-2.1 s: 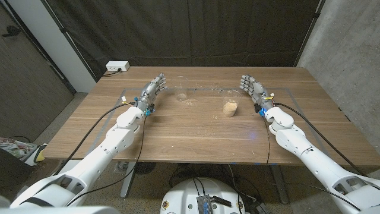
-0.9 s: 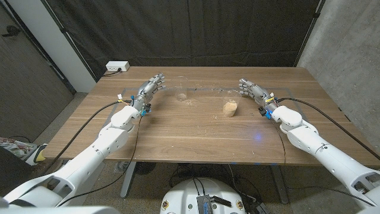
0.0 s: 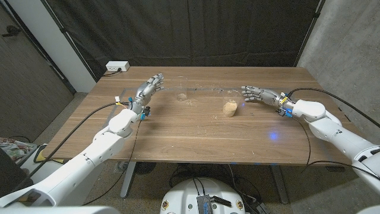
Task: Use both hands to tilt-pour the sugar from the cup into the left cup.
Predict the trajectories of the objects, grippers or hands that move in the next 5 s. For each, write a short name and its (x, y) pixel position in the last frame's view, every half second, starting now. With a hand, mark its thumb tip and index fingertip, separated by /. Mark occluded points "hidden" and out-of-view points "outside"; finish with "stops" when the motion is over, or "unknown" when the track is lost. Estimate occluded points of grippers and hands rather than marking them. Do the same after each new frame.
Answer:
left robot hand: (163, 78)/(161, 74) (169, 80)/(167, 77) (175, 80)/(172, 77) (170, 83)/(167, 79) (164, 82)/(160, 79) (160, 81)/(157, 78) (160, 81)/(157, 78) (161, 81)/(157, 78) (159, 83)/(156, 80) (156, 83)/(153, 80) (153, 83)/(150, 80)
right robot hand: (245, 90)/(242, 87) (249, 93)/(248, 87) (257, 100)/(252, 89) (256, 104)/(251, 90) (254, 107)/(249, 93) (252, 109)/(247, 94) (252, 113)/(245, 98) (251, 113)/(243, 98) (250, 112)/(242, 98) (246, 112)/(240, 97) (243, 111)/(237, 97)

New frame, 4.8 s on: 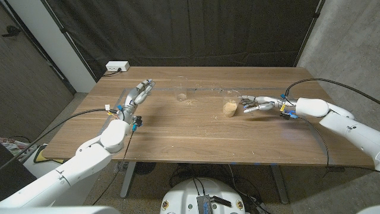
left robot hand: (154, 83)/(151, 80) (151, 83)/(148, 80) (149, 82)/(147, 79) stops
right robot hand: (244, 111)/(237, 97) (240, 112)/(236, 97) (236, 110)/(232, 94) (232, 108)/(229, 92) (228, 108)/(227, 93) (227, 106)/(227, 93) (227, 104)/(228, 91) (227, 103)/(228, 91) (229, 102)/(229, 90) (229, 101)/(230, 91) (226, 105)/(228, 92)

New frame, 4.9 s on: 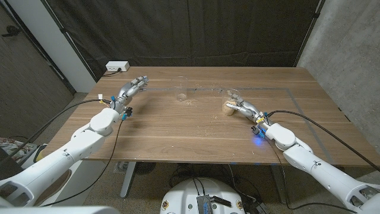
clear plastic cup with sugar: (229, 102) (228, 102) (227, 103) (227, 101) (227, 98) (226, 95) (227, 93) (229, 89) stops
left robot hand: (148, 80)/(146, 76) (147, 80)/(145, 77) (146, 81)/(145, 77) (146, 81)/(145, 78) (147, 83)/(146, 80) (149, 86)/(147, 83) (147, 88)/(145, 84) (147, 89)/(145, 84) (148, 89)/(144, 83) (151, 91)/(143, 82) (153, 91)/(144, 80)
right robot hand: (226, 105)/(228, 92) (224, 104)/(227, 93) (222, 104)/(225, 94) (222, 103)/(224, 93) (222, 99)/(224, 90) (221, 96)/(223, 87) (222, 92)/(224, 84) (224, 88)/(226, 80) (225, 86)/(227, 78) (224, 86)/(226, 77) (222, 86)/(224, 77)

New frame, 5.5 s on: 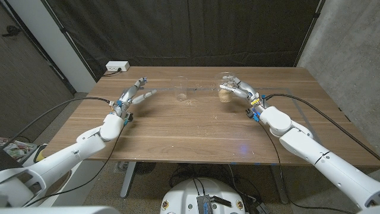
left robot hand: (156, 91)/(146, 78) (162, 92)/(152, 79) (167, 93)/(157, 80) (173, 92)/(163, 79) (177, 91)/(168, 78) (181, 90)/(171, 78) (185, 91)/(177, 79) (188, 90)/(179, 80) (189, 90)/(182, 82) (188, 88)/(181, 81) (185, 88)/(179, 80)

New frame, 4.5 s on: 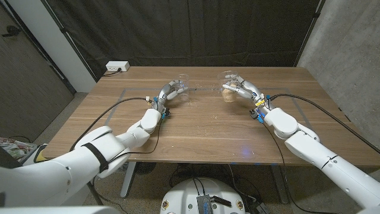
clear plastic cup with sugar: (228, 86) (228, 86) (226, 86) (224, 86) (224, 86) (225, 87) (227, 87) (229, 82) (229, 74) (228, 67) (224, 60)
empty clear plastic cup: (183, 87) (180, 85) (165, 90) (171, 91) (179, 85) (181, 83) (181, 83) (182, 85) (185, 86) (187, 88) (189, 89)
left robot hand: (188, 88)/(181, 81) (186, 87)/(180, 80) (170, 92)/(164, 86) (177, 92)/(170, 86) (184, 85)/(177, 79) (186, 83)/(180, 77) (186, 83)/(180, 78) (186, 83)/(181, 79) (189, 85)/(184, 80) (191, 87)/(186, 82) (193, 89)/(189, 84)
right robot hand: (223, 86)/(225, 77) (223, 85)/(225, 76) (221, 85)/(223, 77) (220, 84)/(221, 77) (220, 84)/(221, 77) (221, 86)/(223, 78) (222, 86)/(225, 78) (224, 81)/(226, 73) (224, 74)/(227, 65) (223, 67)/(225, 58) (218, 61)/(220, 51)

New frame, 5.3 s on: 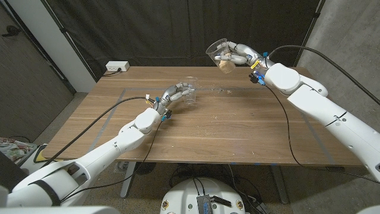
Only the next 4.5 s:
clear plastic cup with sugar: (221, 56) (213, 56) (206, 59) (203, 62) (200, 65) (197, 67) (194, 69) (192, 69) stops
empty clear plastic cup: (189, 90) (190, 91) (191, 92) (188, 93) (186, 93) (184, 93) (179, 92) (176, 91) stops
left robot hand: (194, 90)/(190, 84) (195, 91)/(191, 85) (195, 92)/(191, 86) (193, 94)/(189, 87) (191, 95)/(187, 87) (188, 95)/(184, 87) (184, 95)/(180, 85) (181, 94)/(177, 84) (178, 92)/(175, 83) (178, 91)/(176, 83)
right robot hand: (215, 58)/(217, 47) (206, 59)/(208, 47) (199, 64)/(200, 51) (196, 67)/(196, 55) (193, 72)/(193, 58) (190, 75)/(189, 61) (187, 76)/(186, 63) (186, 76)/(184, 63) stops

